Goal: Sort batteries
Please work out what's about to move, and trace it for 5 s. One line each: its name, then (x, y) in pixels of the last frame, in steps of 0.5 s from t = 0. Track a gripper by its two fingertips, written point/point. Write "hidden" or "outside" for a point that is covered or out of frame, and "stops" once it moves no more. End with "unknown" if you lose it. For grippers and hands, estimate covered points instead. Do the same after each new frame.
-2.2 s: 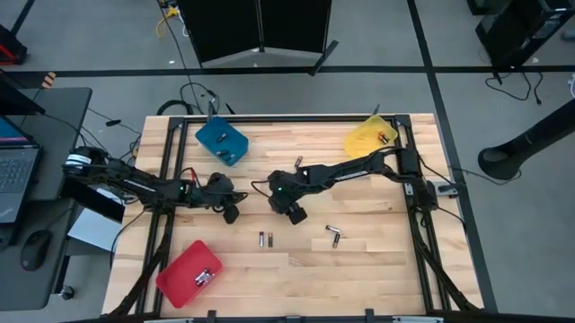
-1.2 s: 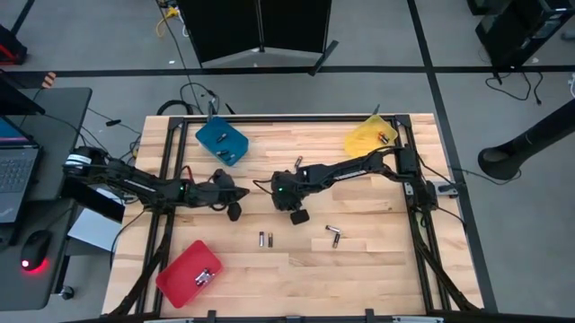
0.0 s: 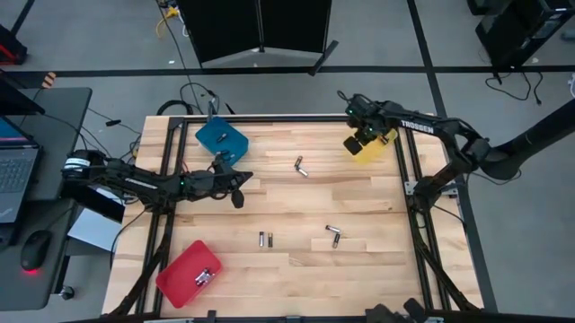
robot's right gripper: (361, 140)/(363, 138) (363, 144)/(366, 143) (364, 147)/(367, 145) (366, 141)/(372, 138) (360, 135)/(362, 133) (343, 143)/(343, 143) (328, 163)/(328, 163) (323, 173)/(323, 173) (320, 178)/(320, 177) (317, 179)/(318, 177) (322, 206)/(323, 205)

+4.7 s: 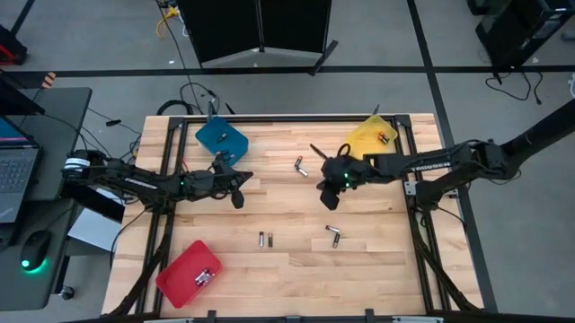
silver battery: (333, 229) (333, 229) hidden hidden hidden hidden hidden (287, 178) (287, 180) (287, 181) (283, 182)
robot's left gripper: (253, 174)/(254, 174) (253, 174)/(254, 174) (253, 174)/(254, 174) (253, 174)/(254, 174) (252, 172)/(252, 172) (257, 175)/(257, 176) (270, 171)/(270, 177) (284, 175)/(284, 186) (290, 178)/(289, 188) (290, 181)/(290, 184) (285, 181)/(284, 184)
robot's right gripper: (317, 188)/(318, 187) (327, 217)/(329, 213) (330, 231)/(333, 221) (332, 233)/(334, 224) (318, 214)/(319, 211) (289, 188)/(289, 185) (287, 182)/(287, 179) (286, 181)/(287, 178) (286, 184)/(287, 181) (286, 185)/(286, 181) (286, 186)/(287, 174)

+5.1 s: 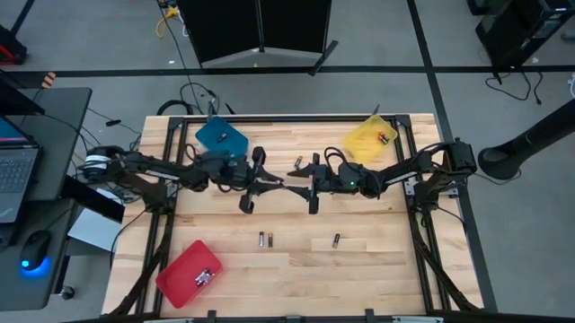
silver battery: (282, 182) (260, 187) (239, 199) (235, 206) (235, 212) (235, 212) (234, 214) (234, 214) (233, 218) stops
robot's left gripper: (283, 182)/(282, 185) (263, 187)/(262, 190) (238, 197)/(238, 201) (239, 206)/(238, 210) (238, 211)/(238, 215) (238, 211)/(238, 215) (238, 214)/(237, 217) (238, 214)/(237, 217) (236, 217)/(236, 221) stops

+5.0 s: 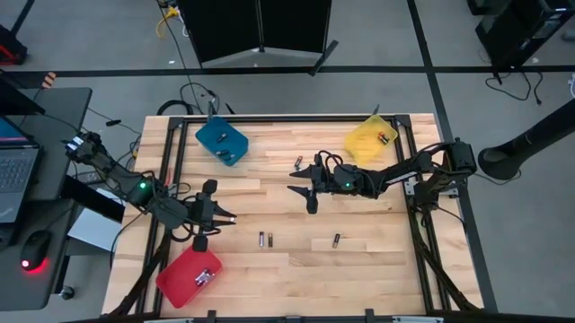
silver battery: (233, 219) (233, 219) hidden hidden hidden hidden hidden hidden (208, 265) stops
robot's left gripper: (236, 218)/(235, 222) (235, 218)/(234, 221) (221, 235)/(221, 238) (205, 262)/(204, 265) (206, 265)/(206, 268) (209, 256)/(209, 266) (208, 258)/(207, 261) (243, 251)/(243, 251) (257, 232)/(257, 232) (259, 225)/(258, 226) (260, 223)/(260, 223)
robot's right gripper: (287, 186)/(289, 175) (287, 186)/(289, 175) (287, 186)/(289, 175) (287, 186)/(289, 175) (287, 186)/(289, 175) (287, 186)/(289, 175) (286, 183)/(288, 172) (289, 183)/(289, 181) (307, 189)/(307, 188) (327, 240)/(327, 236) (341, 250)/(336, 236)

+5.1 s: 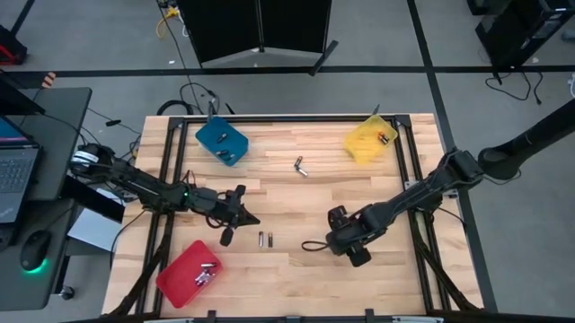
robot's left gripper: (260, 222)/(260, 223) (260, 221)/(260, 222) (264, 208)/(264, 209) (264, 203)/(264, 205) (280, 198)/(280, 209) (282, 195)/(281, 207) (290, 199)/(289, 211) (290, 204)/(289, 207) (282, 195)/(281, 199) (237, 158)/(238, 161) (226, 146)/(228, 148)
robot's right gripper: (342, 248)/(336, 234) (342, 243)/(335, 235) (321, 237)/(320, 235) (286, 210)/(286, 207) (284, 205)/(284, 203) (284, 206)/(284, 203) (284, 206)/(284, 203) (284, 207)/(284, 203) (283, 204)/(285, 193) stops

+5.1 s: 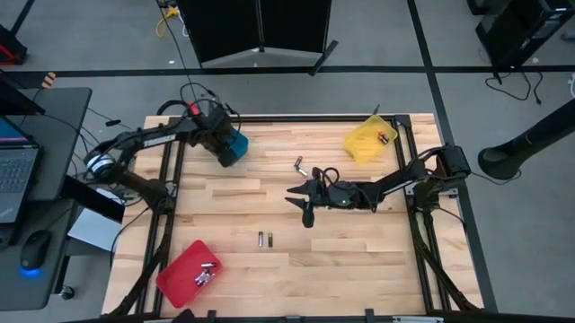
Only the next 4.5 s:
silver battery: (303, 172) (303, 172) (303, 172) (303, 172) (303, 172) (293, 179) (283, 190) (279, 197) stops
robot's left gripper: (225, 147)/(227, 149) (225, 146)/(229, 151) (231, 132)/(235, 137) (246, 150)/(247, 155) (248, 166)/(248, 171) (246, 180)/(246, 185) (236, 183)/(235, 188) (262, 187)/(259, 198) (280, 194)/(276, 207) (283, 197)/(279, 208)
robot's right gripper: (285, 198)/(287, 190) (292, 185)/(295, 178) (300, 181)/(304, 175) (303, 175)/(309, 167) (301, 178)/(305, 171) (299, 180)/(301, 178) (282, 196)/(282, 192) (281, 201)/(281, 197) stops

